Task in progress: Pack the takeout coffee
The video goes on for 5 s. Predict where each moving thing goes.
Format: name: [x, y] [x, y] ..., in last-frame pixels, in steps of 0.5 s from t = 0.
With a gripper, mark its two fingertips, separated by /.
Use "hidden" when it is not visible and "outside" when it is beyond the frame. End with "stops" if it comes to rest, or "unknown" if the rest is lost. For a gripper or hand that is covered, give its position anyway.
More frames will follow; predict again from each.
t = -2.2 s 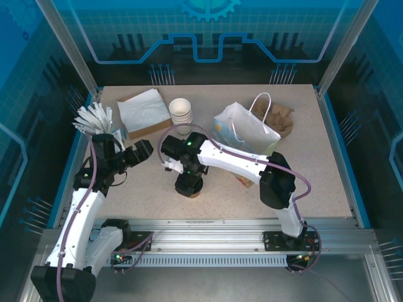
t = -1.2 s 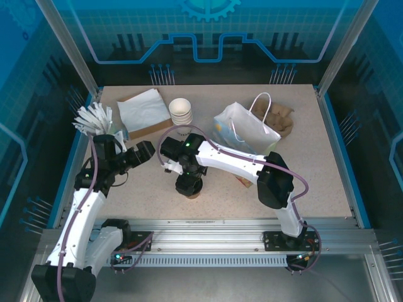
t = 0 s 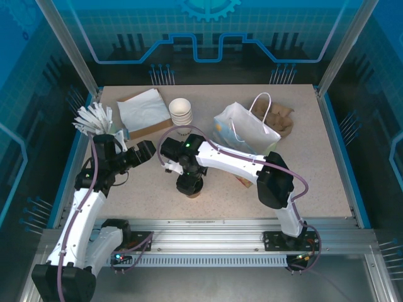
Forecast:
brown coffee cup with black lid: [193, 187] [191, 177] [208, 138] [236, 96] [254, 116] [254, 125] [254, 132] [252, 138] [251, 143] hidden hidden
robot's left gripper: [139, 154]/[153, 146] [139, 153]/[153, 145] [156, 130]/[170, 124] [189, 107]/[204, 108] [217, 107]/[227, 112] [226, 111]/[228, 112] [227, 112]/[227, 112] [224, 115]/[224, 115] stops
robot's right gripper: [189, 190]/[196, 175] [191, 187]/[198, 173] [202, 138]/[212, 123] [241, 102]/[256, 92] [255, 120]/[270, 112] [254, 126]/[268, 119] [251, 133]/[265, 125] [248, 143]/[261, 135] [248, 147]/[260, 139] [247, 151]/[260, 143] [246, 152]/[258, 145]

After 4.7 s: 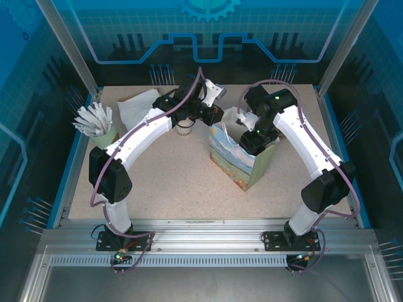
robot's right gripper: [247, 152]/[259, 144] [245, 153]/[257, 145] [245, 156]/[256, 148] [244, 156]/[255, 149] [244, 157]/[255, 149] [244, 157]/[255, 149] [244, 157]/[255, 149] [244, 157]/[255, 149] [245, 159]/[257, 151] stops

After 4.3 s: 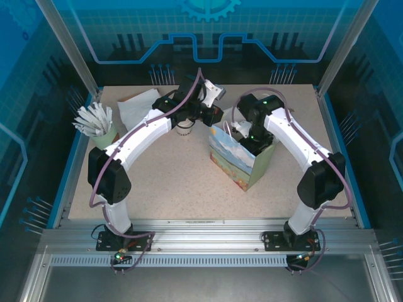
robot's right gripper: [245, 159]/[257, 151] [244, 159]/[255, 151] [244, 161]/[255, 153] [245, 163]/[256, 155] [244, 163]/[255, 156] [244, 163]/[255, 156] [244, 163]/[255, 156] [244, 164]/[255, 157] [243, 165]/[254, 158] [243, 166]/[254, 159] [237, 162]/[252, 153]

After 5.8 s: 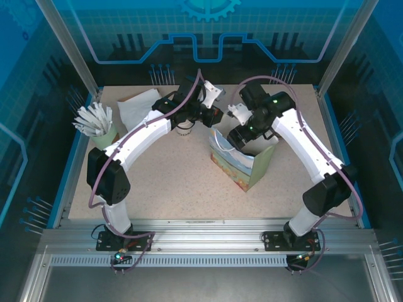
white wrapped straw: [106, 122] [106, 122] [106, 122] hidden hidden hidden hidden hidden hidden [221, 105] hidden
robot's left gripper: [222, 117]/[222, 117] [220, 115]/[224, 118] [210, 99]/[223, 106] [124, 106]/[141, 102] [103, 118]/[119, 114] [109, 123]/[116, 122] [108, 120]/[108, 120] [117, 91]/[117, 91] [192, 95]/[192, 95] [220, 98]/[220, 98] [229, 112]/[233, 114]
robot's right gripper: [233, 144]/[249, 133] [238, 134]/[255, 121] [226, 136]/[243, 118] [203, 145]/[216, 123] [201, 152]/[212, 129] [200, 151]/[212, 129] [200, 152]/[212, 130] [215, 136]/[232, 115] [254, 121]/[278, 107] [257, 126]/[280, 114] [251, 132]/[273, 120]

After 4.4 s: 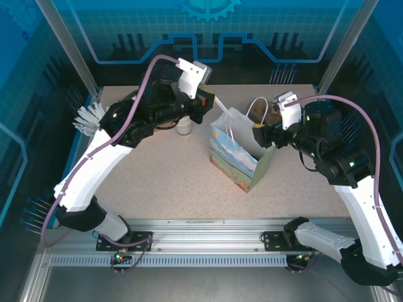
robot's left gripper: [214, 95]/[215, 96] [230, 110]/[232, 111] [218, 102]/[225, 106] [162, 111]/[174, 111] [139, 116]/[153, 112] [139, 118]/[154, 115] [141, 118]/[153, 116] [143, 118]/[150, 116] [144, 114]/[148, 113] [144, 113]/[145, 113] [136, 96]/[136, 96]
robot's right gripper: [257, 125]/[280, 113] [253, 131]/[275, 119] [247, 132]/[268, 120] [206, 142]/[221, 121] [204, 140]/[218, 119] [209, 137]/[225, 116] [209, 138]/[225, 116] [208, 139]/[224, 117] stops

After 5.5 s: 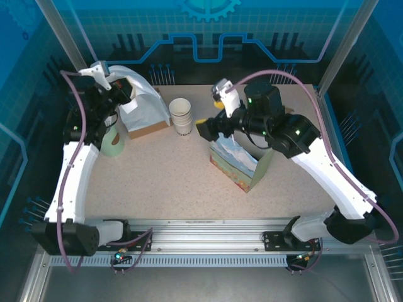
white paper napkin: [139, 95] [150, 98] [153, 99] [157, 101] [173, 102] [197, 102] [228, 98] [246, 101] [246, 99] [250, 108] [254, 118]
robot's left gripper: [128, 81]/[128, 81] [149, 81]/[149, 81] [159, 83]/[159, 83] [162, 88]/[162, 88] [155, 90]/[155, 90] [155, 106]/[165, 106] [157, 112]/[168, 112] [176, 112]/[187, 115] [230, 122]/[235, 128] [240, 127]/[245, 134] [239, 129]/[244, 137]
robot's right gripper: [198, 122]/[215, 105] [182, 94]/[196, 92] [176, 102]/[184, 111] [170, 98]/[172, 102] [179, 98]/[179, 98] [198, 90]/[198, 90] [229, 82]/[230, 81] [250, 84]/[250, 84] [248, 78]/[248, 78] [246, 88]/[246, 88] [250, 102]/[250, 102]

